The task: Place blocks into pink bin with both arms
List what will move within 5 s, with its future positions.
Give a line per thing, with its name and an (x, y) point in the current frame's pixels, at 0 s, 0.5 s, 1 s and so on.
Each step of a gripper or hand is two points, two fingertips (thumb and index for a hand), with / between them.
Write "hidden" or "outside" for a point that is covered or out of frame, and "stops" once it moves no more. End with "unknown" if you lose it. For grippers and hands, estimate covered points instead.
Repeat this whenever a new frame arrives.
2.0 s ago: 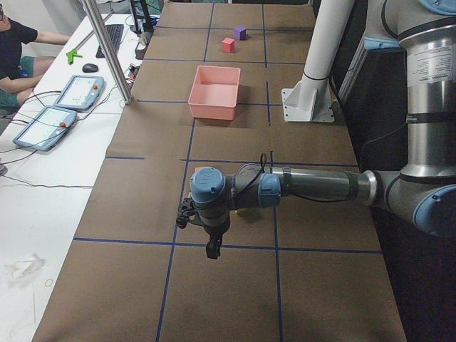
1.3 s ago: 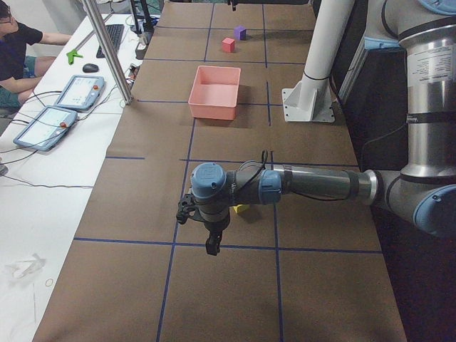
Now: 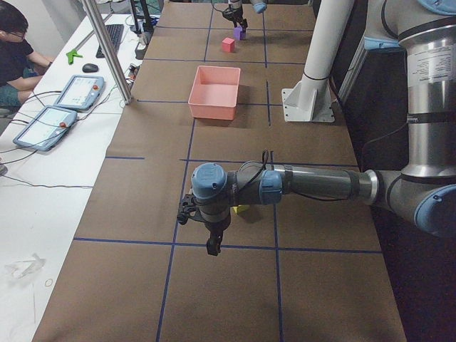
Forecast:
purple block: (240, 33) (239, 33) (239, 34) (234, 35) (225, 38) (228, 60) (230, 82) stops
robot's left gripper: (217, 250)/(225, 225) (217, 250)/(225, 225) (217, 250)/(224, 225) (217, 250)/(225, 224) (217, 250)/(225, 224) (217, 250)/(224, 224) (215, 247)/(223, 222) (192, 232)/(205, 210) (194, 213)/(203, 191) (202, 200)/(206, 179) (207, 185)/(208, 167)
robot's right gripper: (245, 32)/(237, 27) (245, 33)/(238, 29) (244, 34)/(239, 31) (235, 33)/(231, 30) (228, 39)/(227, 35) (229, 59)/(230, 54) (224, 64)/(230, 56) (218, 57)/(223, 49) (211, 40)/(213, 32) (212, 18)/(209, 11) outside

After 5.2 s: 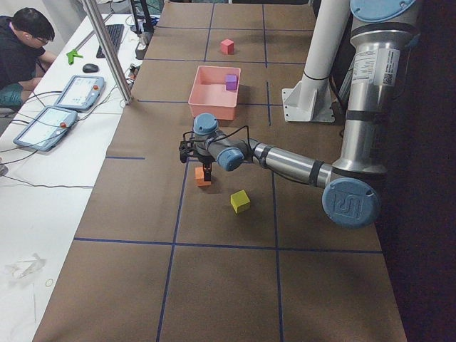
orange block: (202, 176) (202, 176) (201, 169) (200, 160) (202, 144) (210, 117) (219, 90) (222, 86) (222, 92) (223, 98) (223, 98)
robot's left gripper: (207, 180)/(207, 162) (206, 179)/(206, 162) (205, 183)/(205, 167) (204, 178)/(205, 168) (199, 145)/(200, 136) (210, 104)/(210, 95) (224, 86)/(222, 78) (226, 90)/(225, 78) (226, 96)/(227, 84) stops
robot's right gripper: outside outside outside outside outside outside (225, 2)/outside (224, 13)/(219, 8) (232, 28)/(224, 24) (235, 37)/(226, 33) (235, 43)/(226, 39)

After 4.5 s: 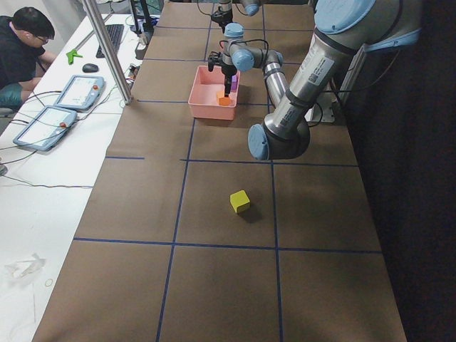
red block: (226, 47) (225, 47) (225, 48) hidden hidden hidden hidden hidden hidden hidden (216, 87)
robot's left gripper: (226, 97)/(227, 85) (226, 97)/(227, 85) (226, 97)/(227, 85) (225, 98)/(226, 86) (216, 107)/(220, 95) (202, 130)/(211, 117) (200, 153)/(211, 139) (214, 164)/(226, 149) (224, 180)/(236, 164) (218, 195)/(233, 181) (220, 202)/(238, 190)
robot's right gripper: (235, 37)/(226, 33) (235, 43)/(226, 39) (235, 50)/(227, 46) (232, 51)/(227, 48) (225, 55)/(221, 51) (220, 57)/(219, 52) (217, 69)/(219, 63) (216, 72)/(219, 64) (216, 65)/(218, 57) (218, 58)/(219, 50) (219, 56)/(219, 48)

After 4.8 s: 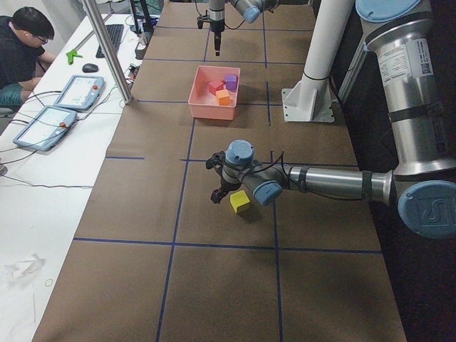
yellow block: (240, 202) (240, 202) (240, 202) (240, 200) (241, 197) (230, 171) (218, 132) (215, 93) (212, 78) (211, 88) (210, 98)
human hand on the left: outside outside outside outside outside outside (42, 78)/(43, 81) outside (33, 77)/(35, 81) (37, 71)/(39, 75) (41, 64)/(42, 70)
robot's left gripper: (218, 201)/(235, 189) (226, 200)/(243, 189) (230, 203)/(247, 192) (231, 207)/(247, 196) (234, 204)/(246, 195) (228, 182)/(237, 175) (210, 139)/(218, 132) (213, 101)/(218, 94) (210, 83)/(213, 77) (207, 83)/(212, 73) (204, 95)/(210, 84)
robot's right gripper: (219, 56)/(219, 48) (219, 56)/(219, 48) (219, 56)/(220, 48) (219, 56)/(220, 48) (219, 56)/(220, 48) (217, 51)/(217, 43) (215, 41)/(212, 33) (217, 23)/(212, 17) (227, 7)/(221, 1) (233, 1)/outside outside

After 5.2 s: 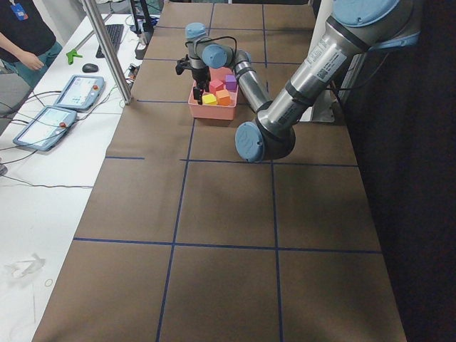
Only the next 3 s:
green-handled reacher tool: (88, 37) (88, 37) (88, 37) (78, 30) (62, 19) (46, 9) (57, 14)
human hand on the left: (42, 62)/(43, 68) (55, 58)/(57, 64) (69, 53)/(70, 60) (65, 44)/(67, 51) (53, 32)/(56, 40) (41, 21)/(44, 29) (39, 28)/(46, 35)
robot's left gripper: (201, 104)/(207, 92) (182, 143)/(194, 129) (188, 202)/(200, 182) (205, 227)/(214, 204) (207, 227)/(216, 204) (214, 229)/(222, 206) (215, 230)/(223, 207)

